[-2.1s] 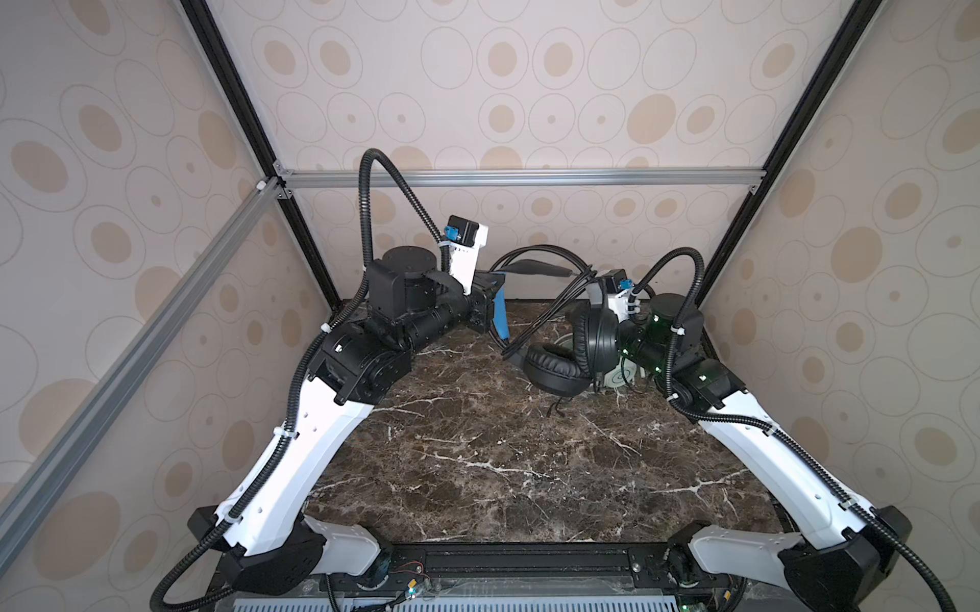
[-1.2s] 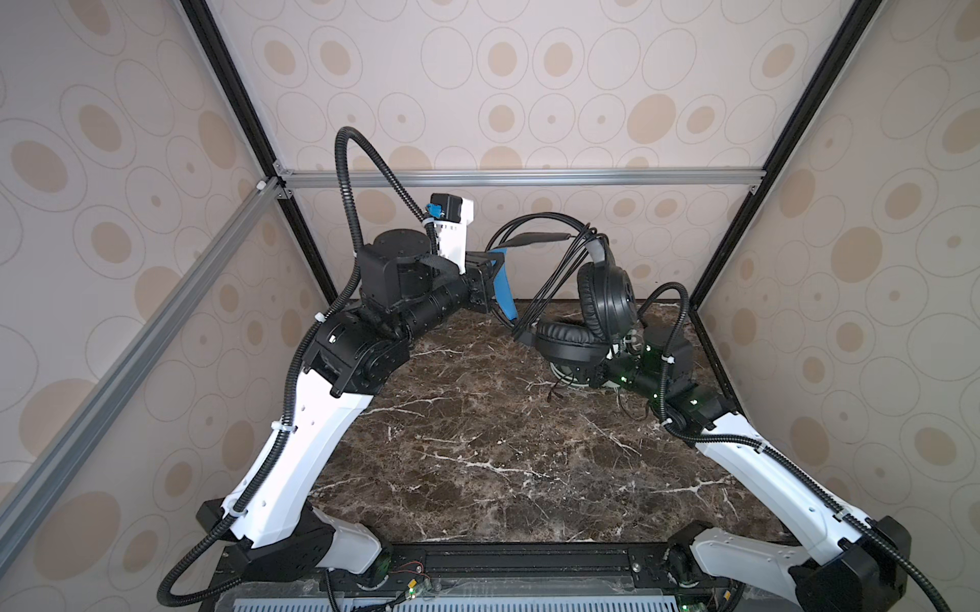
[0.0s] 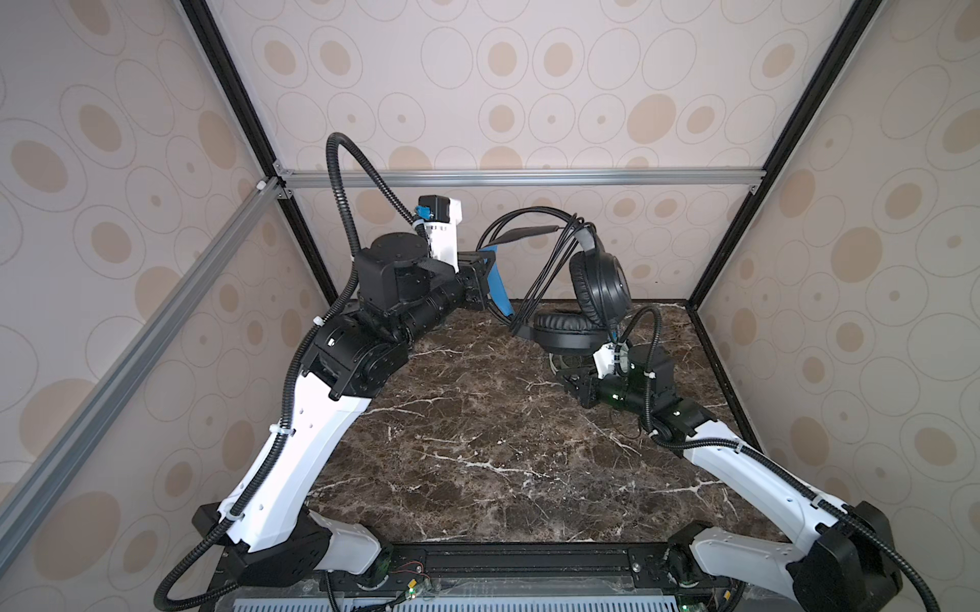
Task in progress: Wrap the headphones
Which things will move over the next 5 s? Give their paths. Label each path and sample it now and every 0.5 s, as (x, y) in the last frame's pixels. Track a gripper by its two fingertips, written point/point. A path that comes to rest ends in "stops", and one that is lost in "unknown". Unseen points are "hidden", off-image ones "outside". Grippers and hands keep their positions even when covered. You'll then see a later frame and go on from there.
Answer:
black and blue headphones: (557, 285) (541, 271) (527, 256) (533, 258) (526, 276) (531, 321) (529, 351) (528, 375) (535, 381) (533, 393) (531, 397)
left gripper: (495, 256)/(490, 265) (479, 266)/(476, 275) (467, 274)/(473, 282) (479, 282)/(484, 290) (487, 305)/(491, 311) (491, 335)/(496, 340) (490, 356)/(494, 359) (487, 373)/(492, 375) (491, 377)/(495, 379) (487, 386)/(491, 388) (485, 389)/(490, 390)
right gripper: (567, 389)/(568, 384) (568, 390)/(571, 386) (557, 395)/(560, 390) (541, 401)/(544, 397) (538, 412)/(542, 409) (544, 394)/(549, 391) (539, 391)/(544, 388) (542, 395)/(547, 392) (567, 395)/(572, 392) stops

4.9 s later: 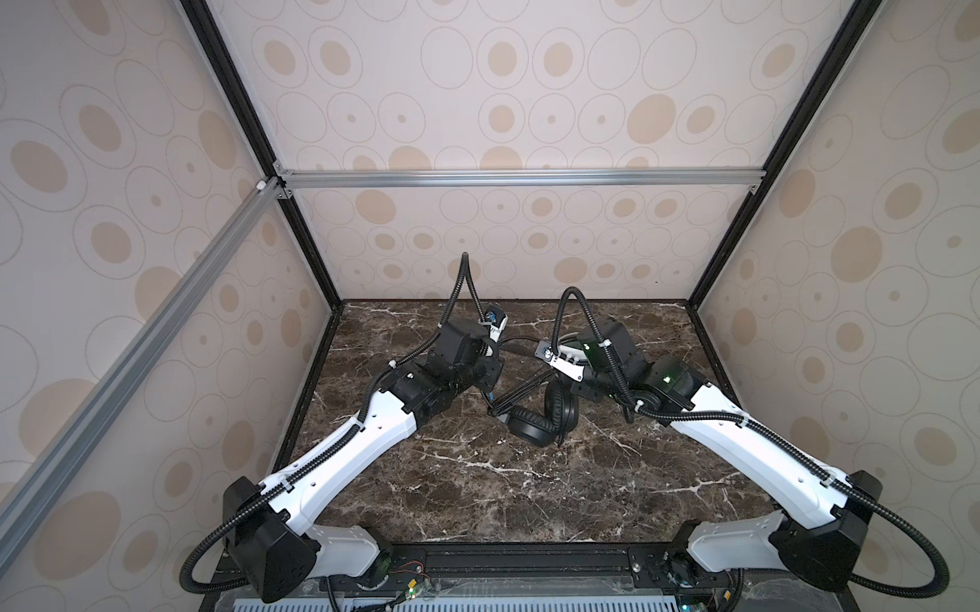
black and blue headphones: (531, 396) (531, 398) (528, 403) (525, 407) (522, 406) (518, 405) (497, 398) (490, 385) (488, 374) stops
left gripper: (485, 389)/(490, 390) (485, 390)/(490, 392) (483, 394)/(488, 395) (480, 396)/(486, 398) (477, 395)/(483, 396) (473, 394)/(480, 395) (452, 390)/(458, 390) (447, 384)/(453, 381) (450, 379)/(454, 374) stops
right gripper: (571, 393)/(576, 390) (576, 393)/(580, 390) (574, 396)/(579, 393) (573, 399)/(580, 397) (573, 402)/(585, 410) (573, 405)/(590, 422) (572, 397)/(590, 419) (569, 393)/(587, 416) (567, 390)/(584, 414) stops

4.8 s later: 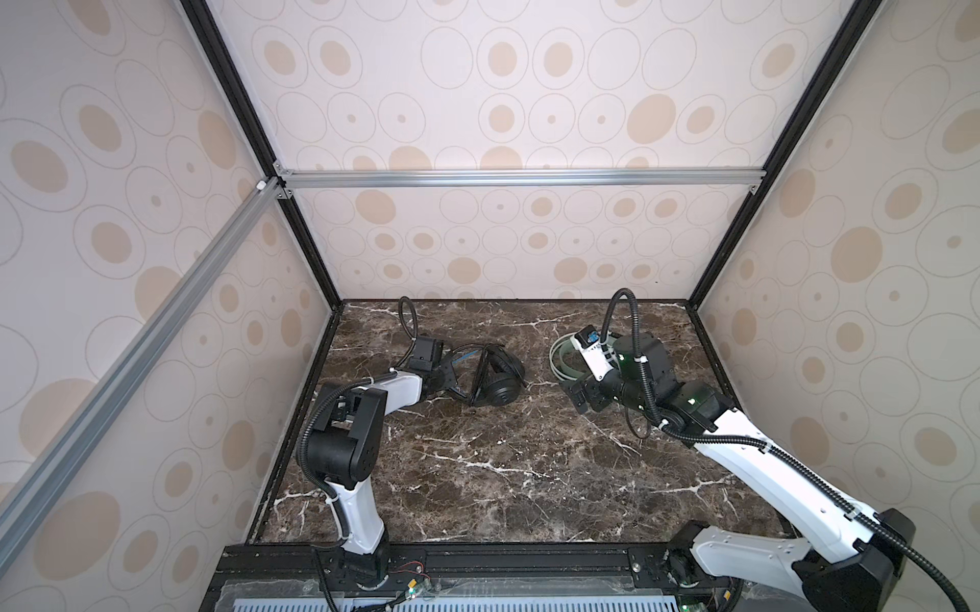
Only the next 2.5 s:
left gripper: (449, 381)/(450, 375) (452, 389)/(450, 364) (437, 397)/(432, 373) (420, 425)/(413, 403) (418, 430)/(414, 408) (416, 413)/(411, 392)
right gripper: (563, 386)/(580, 412) (568, 384)/(582, 407) (597, 396)/(605, 402) (623, 416)/(626, 395) stops

